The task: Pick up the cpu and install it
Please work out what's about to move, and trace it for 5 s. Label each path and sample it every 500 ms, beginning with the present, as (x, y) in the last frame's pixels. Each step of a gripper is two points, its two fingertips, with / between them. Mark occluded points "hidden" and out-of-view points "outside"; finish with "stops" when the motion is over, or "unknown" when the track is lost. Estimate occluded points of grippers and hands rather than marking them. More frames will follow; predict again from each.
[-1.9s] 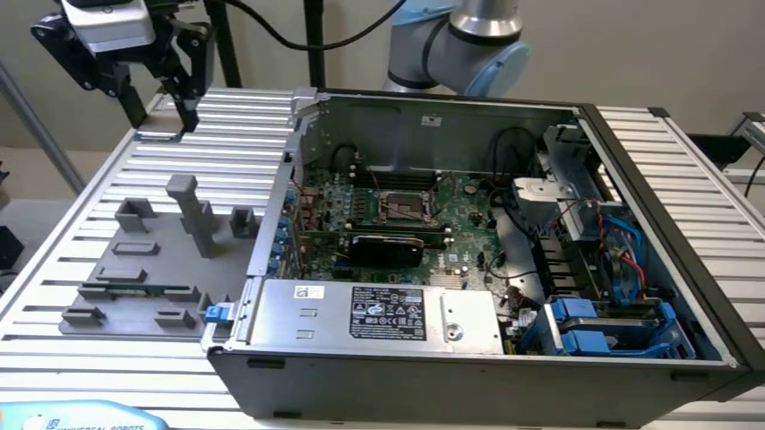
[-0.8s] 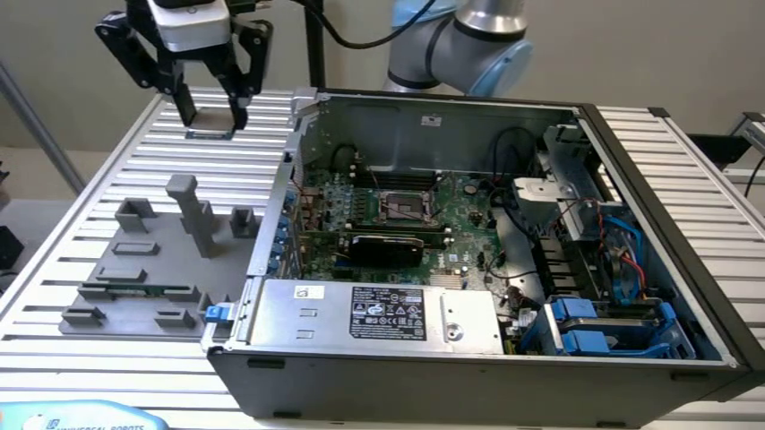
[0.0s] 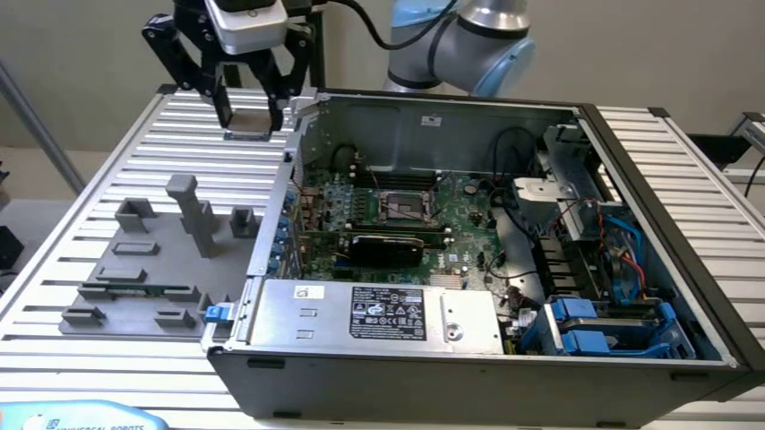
square silver CPU chip: (249, 125) (272, 127) (295, 129) (320, 133) (339, 135) (357, 134) (368, 133) (377, 132) (386, 130) (398, 131) (407, 134)
gripper: (278, 128)/(235, 126) (301, 130)/(257, 128) (323, 134)/(280, 131) (344, 138)/(302, 136) (365, 140)/(324, 138) (379, 139)/(340, 137) (388, 138)/(351, 136) (396, 136)/(360, 134) (404, 135)/(369, 133) (414, 135)/(381, 133) (423, 138)/(390, 136)

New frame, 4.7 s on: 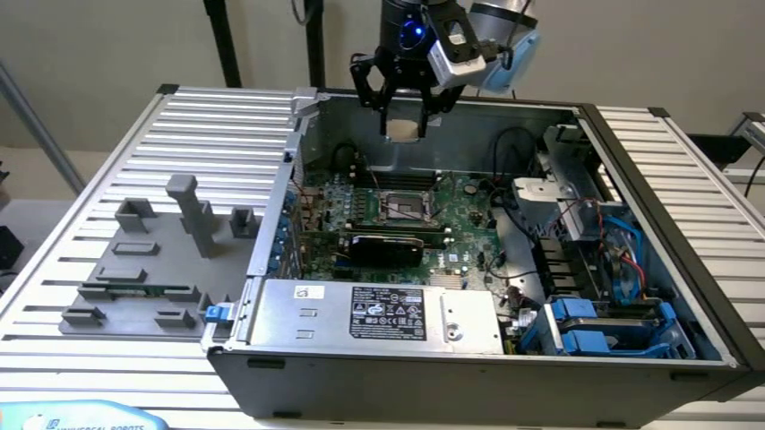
square silver CPU chip: (403, 131) (410, 136) (414, 139) stops
gripper: (418, 136)/(385, 134) (425, 140)/(393, 138) (429, 143)/(397, 141) (429, 143)/(397, 141) (429, 143)/(397, 141) (429, 143)/(397, 141) (429, 144)/(398, 141) (430, 146)/(398, 141) stops

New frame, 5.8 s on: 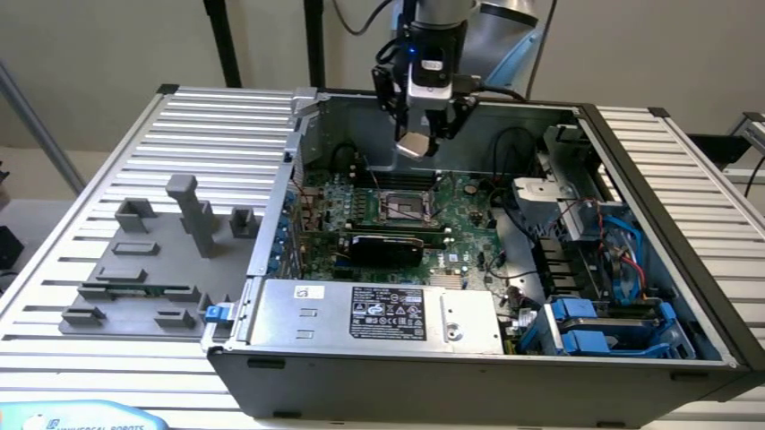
square silver CPU chip: (414, 146) (414, 148) (414, 150) (414, 152) (414, 154) (414, 157) (414, 159) (415, 162) (415, 164) stops
gripper: (429, 155)/(402, 142) (429, 158)/(403, 144) (428, 160)/(404, 145) (427, 163)/(405, 147) (425, 168)/(407, 150) (424, 171)/(409, 152) (423, 173)/(411, 154) (422, 176)/(412, 156) (420, 178)/(413, 158) stops

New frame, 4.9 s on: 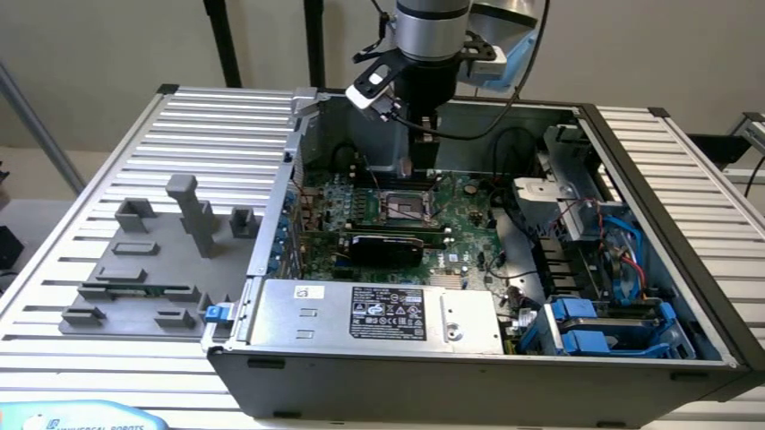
square silver CPU chip: (415, 168) (414, 171) (412, 174) (409, 180) (408, 185) (407, 189) (406, 193) (406, 195) (406, 197) stops
gripper: (417, 182)/(414, 161) (415, 184)/(414, 163) (411, 188)/(411, 168) (410, 192)/(409, 172) (409, 197)/(408, 176) (408, 201)/(407, 181) (407, 205)/(407, 185) (407, 207)/(406, 187) stops

